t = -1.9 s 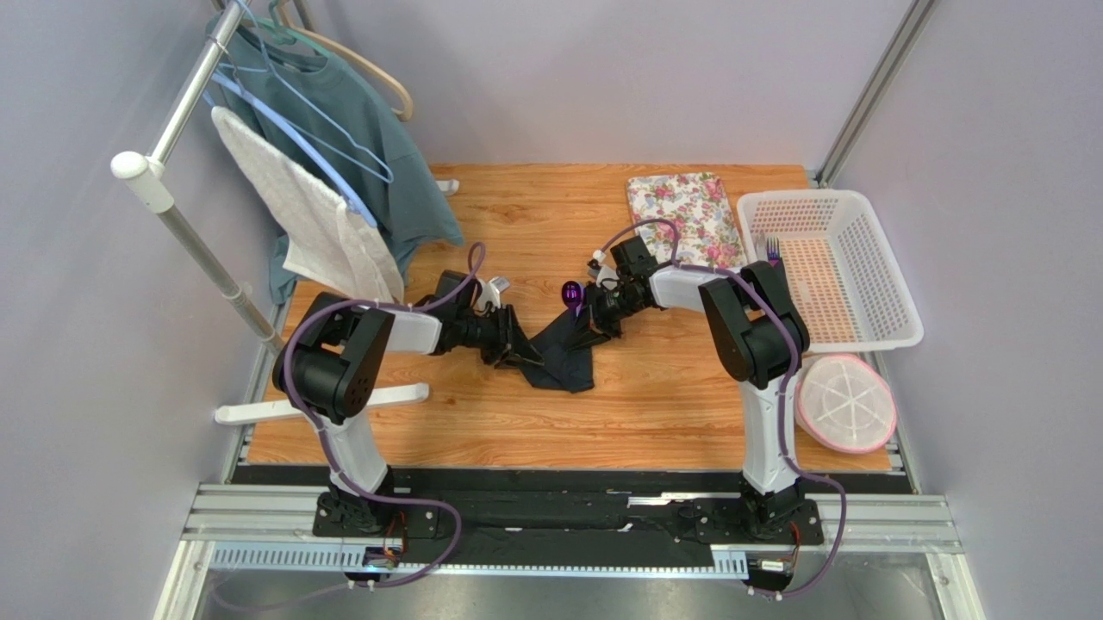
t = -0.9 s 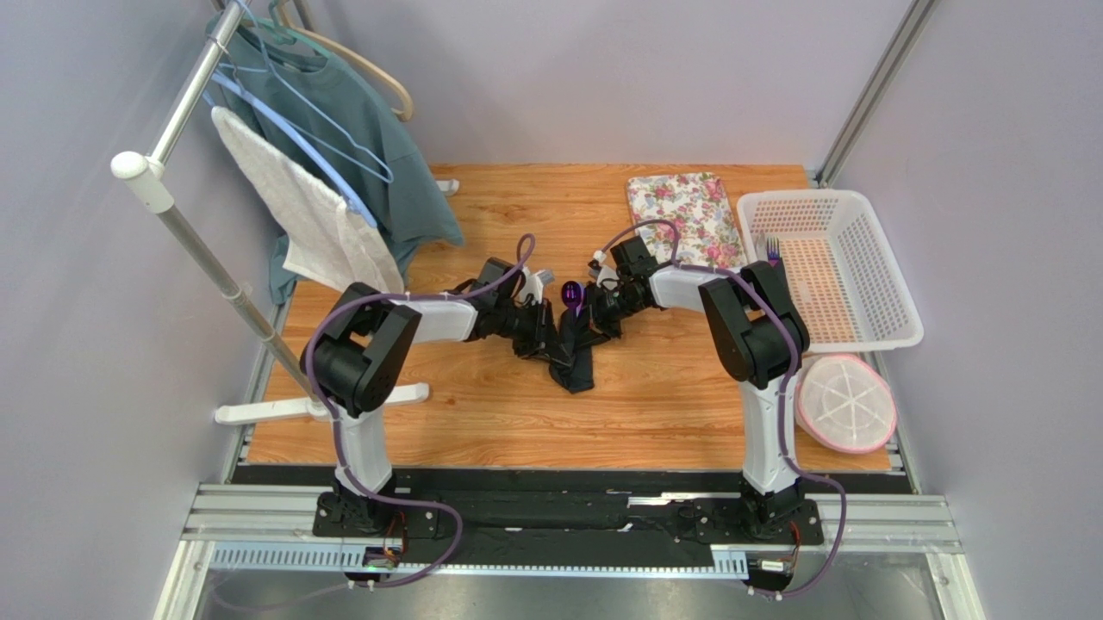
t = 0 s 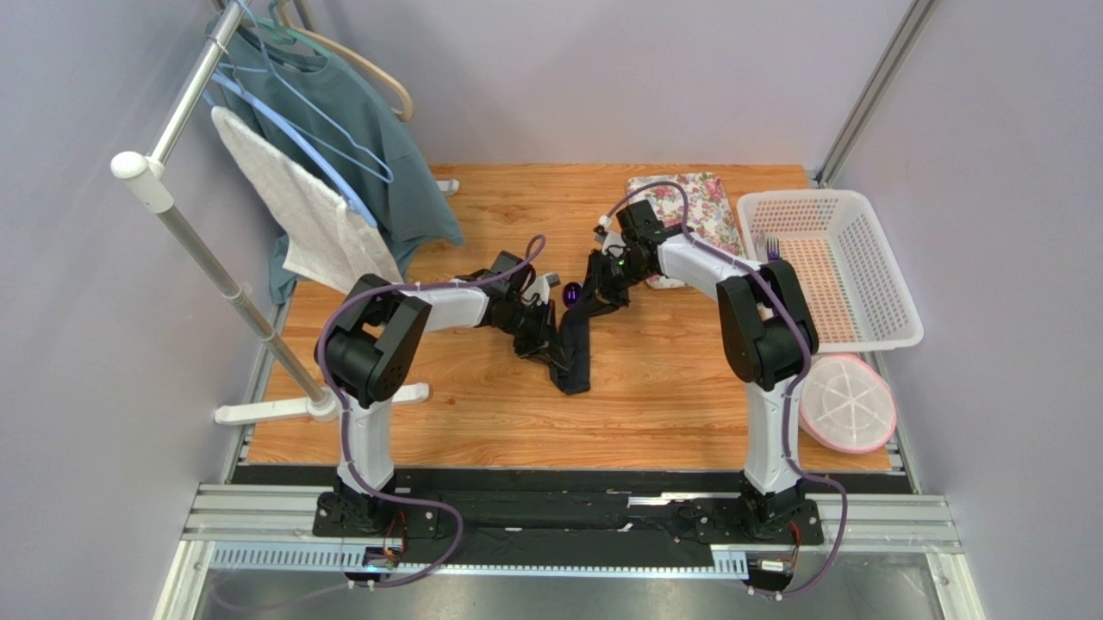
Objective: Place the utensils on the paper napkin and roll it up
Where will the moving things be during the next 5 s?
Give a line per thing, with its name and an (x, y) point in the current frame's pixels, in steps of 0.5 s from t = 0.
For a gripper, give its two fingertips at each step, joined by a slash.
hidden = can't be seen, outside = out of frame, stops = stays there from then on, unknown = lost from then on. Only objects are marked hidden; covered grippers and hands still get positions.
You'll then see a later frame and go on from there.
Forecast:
robot's left gripper: (566, 367)/(566, 367) (566, 367)/(566, 367) (565, 367)/(565, 367) (572, 359)/(572, 359) (587, 359)/(587, 359) (589, 365)/(589, 365) (588, 366)/(603, 360) (587, 365)/(611, 355) (587, 364)/(610, 356) (586, 360)/(603, 356) (585, 360)/(587, 359)
robot's right gripper: (572, 317)/(574, 318) (582, 346)/(582, 347) (578, 345)/(578, 345) (575, 347)/(575, 347) (574, 348)/(574, 348) (574, 348)/(574, 348) (593, 320)/(602, 324) (587, 316)/(606, 326) (591, 350)/(600, 354) (599, 357)/(599, 357) (598, 359)/(598, 359)

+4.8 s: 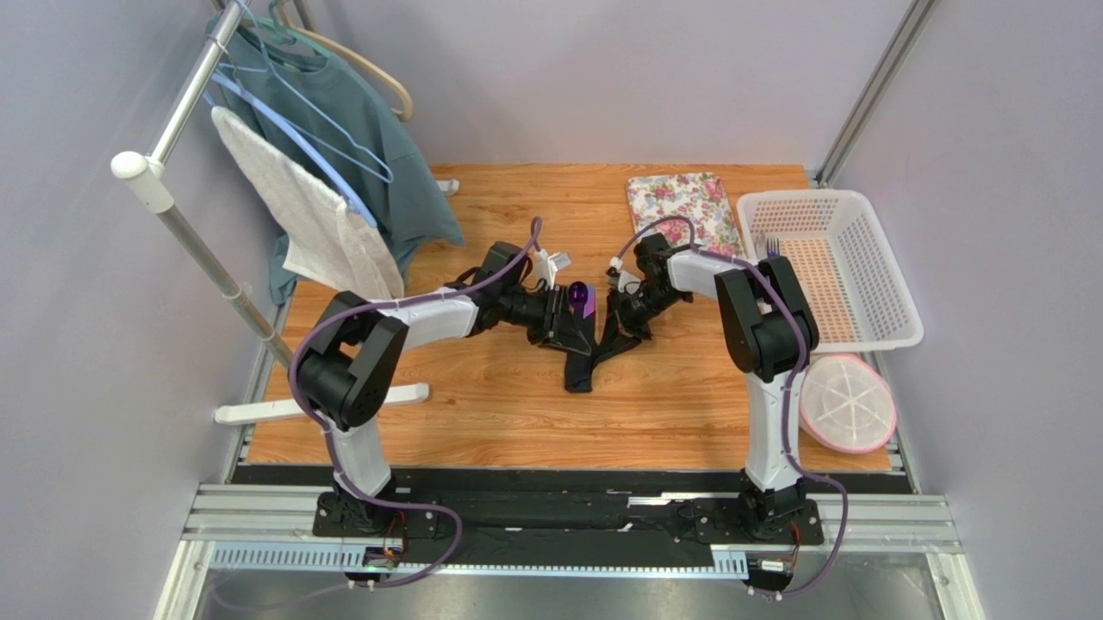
robot's left gripper: (586, 352)/(590, 351) (580, 375)/(581, 375) (578, 380)/(578, 380) (579, 380)/(579, 380) (581, 367)/(589, 364) (587, 379)/(587, 379) (583, 383)/(583, 383) (587, 383)/(587, 383) (593, 369)/(597, 367) (591, 387)/(591, 387) (591, 387)/(591, 387)
robot's right gripper: (598, 359)/(598, 359) (598, 359)/(598, 359) (596, 338)/(602, 341) (588, 353)/(593, 355) (600, 379)/(604, 380) (601, 379)/(604, 380) (589, 343)/(593, 344) (587, 364)/(589, 366) (588, 364)/(589, 365) (591, 360)/(593, 360) (586, 318)/(604, 324)

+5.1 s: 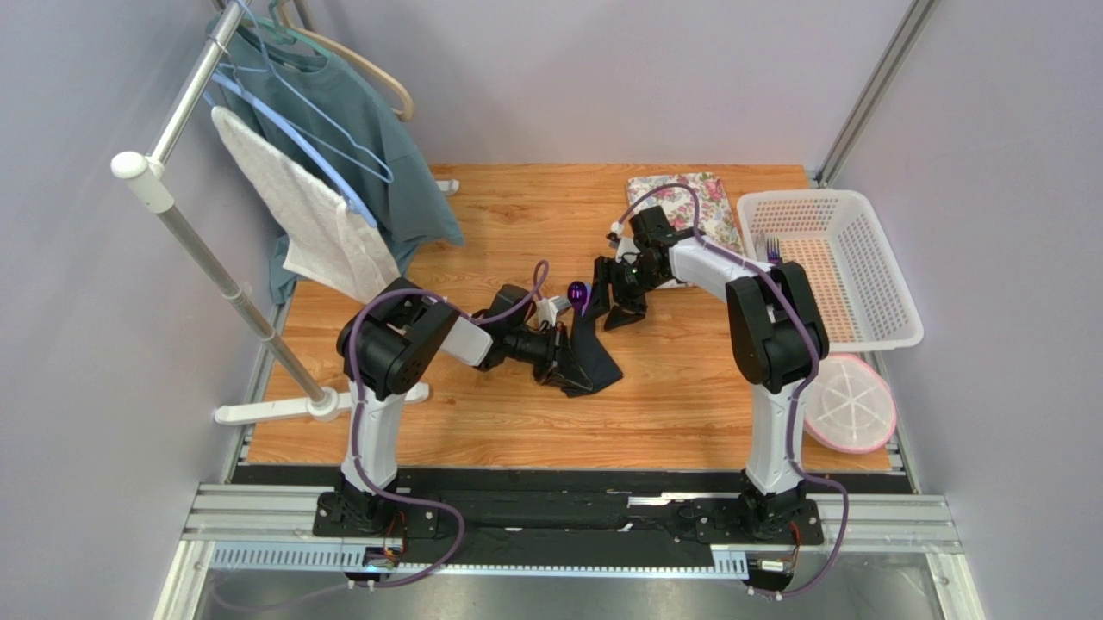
black paper napkin: (588, 358) (588, 358) (588, 355) (588, 349) (588, 343) (592, 333) (595, 321) (594, 330) (588, 351) (587, 362) (586, 364)
purple metallic spoon: (577, 327) (576, 327) (579, 325) (584, 322) (586, 315) (584, 299) (581, 279) (574, 281) (563, 305) (560, 314) (557, 321)
purple metallic knife: (582, 336) (581, 336) (583, 333) (588, 329) (589, 322) (587, 308) (585, 288) (577, 291) (567, 313) (563, 321) (560, 326)
robot's left gripper: (591, 387)/(591, 387) (592, 387)/(592, 387) (592, 386)/(593, 385) (566, 336)/(590, 341) (524, 304)/(554, 318) (523, 294)/(548, 312) (522, 278)/(537, 306) (531, 300)/(534, 336) (561, 310)/(558, 346) (570, 312)/(564, 345) (577, 323)/(570, 346)
robot's right gripper: (583, 323)/(603, 328) (580, 338)/(596, 340) (587, 339)/(587, 339) (591, 334)/(591, 334) (590, 323)/(590, 323) (588, 310)/(588, 310) (588, 290)/(588, 290) (584, 301)/(584, 301) (575, 327)/(575, 327) (572, 334)/(572, 334) (569, 337)/(569, 337)

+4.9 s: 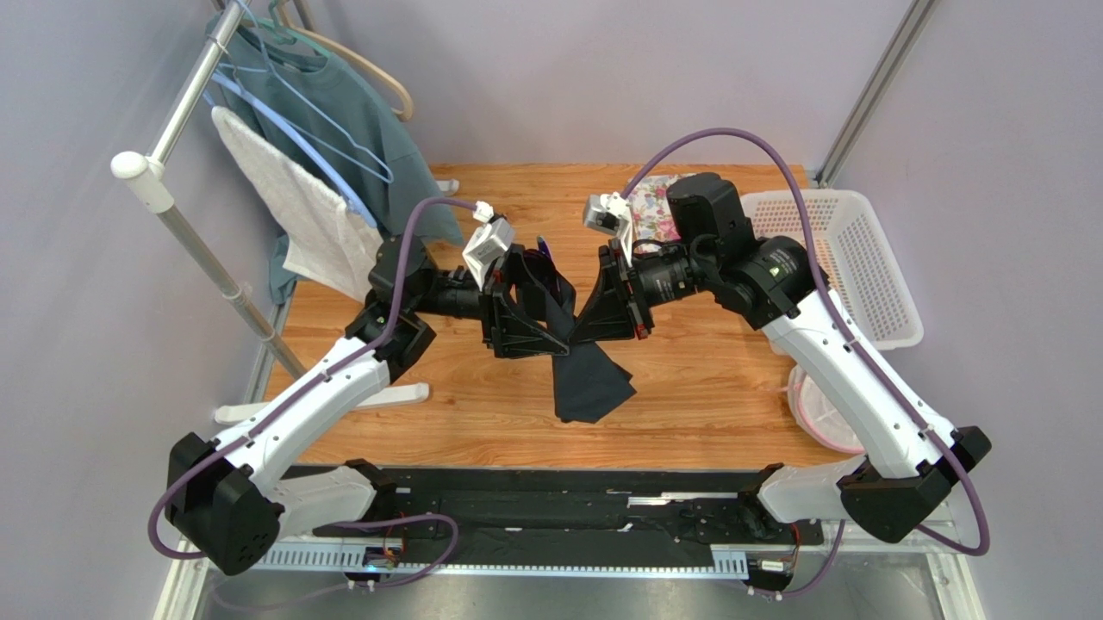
black paper napkin: (586, 365) (586, 359) (582, 353) (581, 348) (578, 344) (575, 341) (574, 339) (579, 334) (586, 312) stops
purple metallic spoon: (557, 320) (555, 322) (552, 315) (553, 311) (555, 305) (558, 300) (558, 298) (558, 292) (558, 272) stops
purple metallic knife: (560, 325) (559, 328) (556, 321) (555, 317) (558, 313) (561, 310) (563, 308) (562, 303) (561, 280) (560, 272) (560, 271)
robot's left gripper: (577, 321)/(570, 348) (573, 338)/(572, 340) (570, 330)/(570, 332) (569, 325)/(569, 328) (572, 322)/(572, 325) (578, 319)/(577, 321) (578, 323)/(577, 325) (580, 316)/(579, 318) (573, 280)/(573, 282) stops
robot's right gripper: (569, 338)/(569, 338) (571, 337)/(571, 337) (589, 355)/(595, 318) (611, 369)/(614, 353) (612, 356)/(612, 356) (589, 349)/(589, 349) (571, 359)/(571, 359) (589, 361)/(592, 352) (628, 378)/(645, 343) (607, 353)/(615, 343) (605, 338)/(605, 338)

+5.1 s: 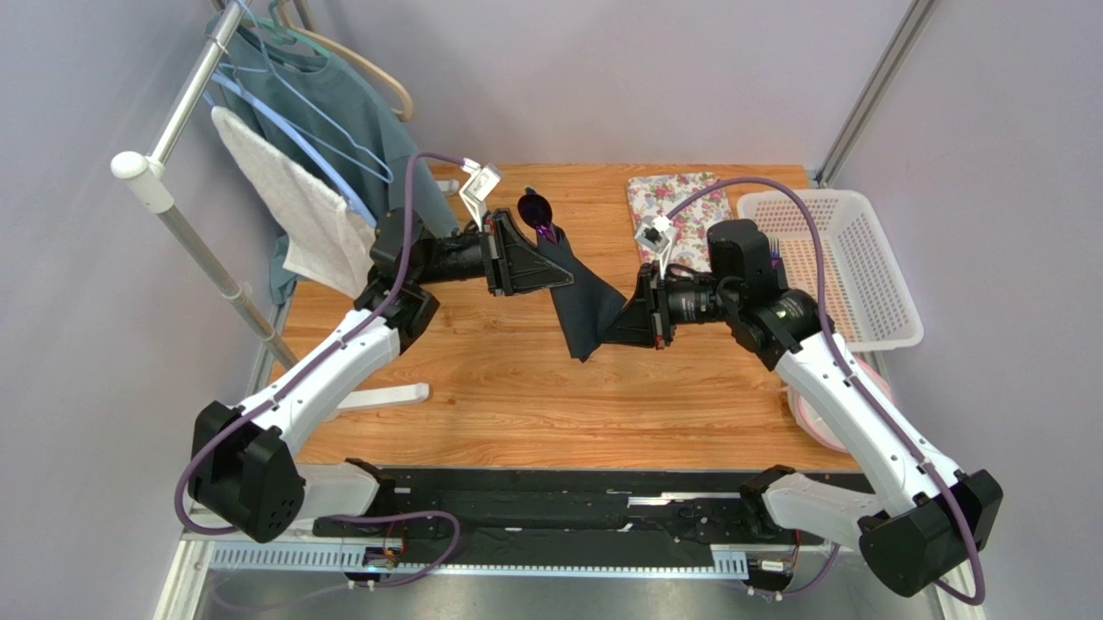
purple metallic spoon: (558, 263) (559, 263) (561, 259) (564, 255) (569, 258) (571, 258) (573, 256) (577, 246) stops
purple metallic knife: (560, 270) (560, 270) (562, 268) (566, 264) (571, 266) (572, 267) (574, 266) (579, 258) stops
robot's left gripper: (573, 273)/(573, 274) (575, 276)/(575, 277) (574, 270)/(575, 271) (578, 270)/(579, 271) (584, 270)/(585, 271) (586, 271)/(587, 272) (580, 267)/(582, 275) (572, 285)/(579, 297) (585, 290)/(586, 295) stops
robot's right gripper: (598, 337)/(598, 337) (599, 341)/(603, 336) (642, 322)/(664, 298) (593, 318)/(615, 302) (577, 328)/(594, 314) (573, 331)/(577, 326) (576, 326)/(577, 326) (577, 320)/(578, 319) (576, 315)/(577, 315) (577, 318)/(579, 316) (590, 298)/(599, 290)

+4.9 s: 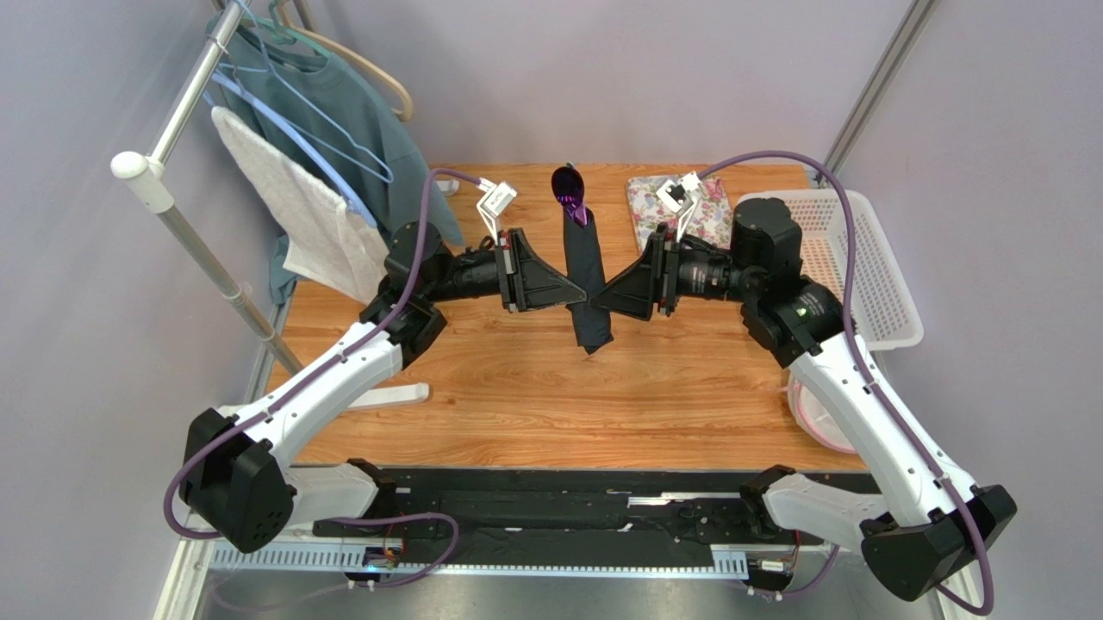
robot's right gripper: (589, 301)/(598, 292) (583, 286)/(590, 282) (582, 277)/(582, 277) (591, 300)/(598, 297) (593, 313)/(599, 309) (590, 331)/(590, 331) (597, 295)/(606, 289) (588, 269)/(591, 268) (590, 289)/(599, 287) (586, 280)/(590, 281) (587, 277)/(587, 277)

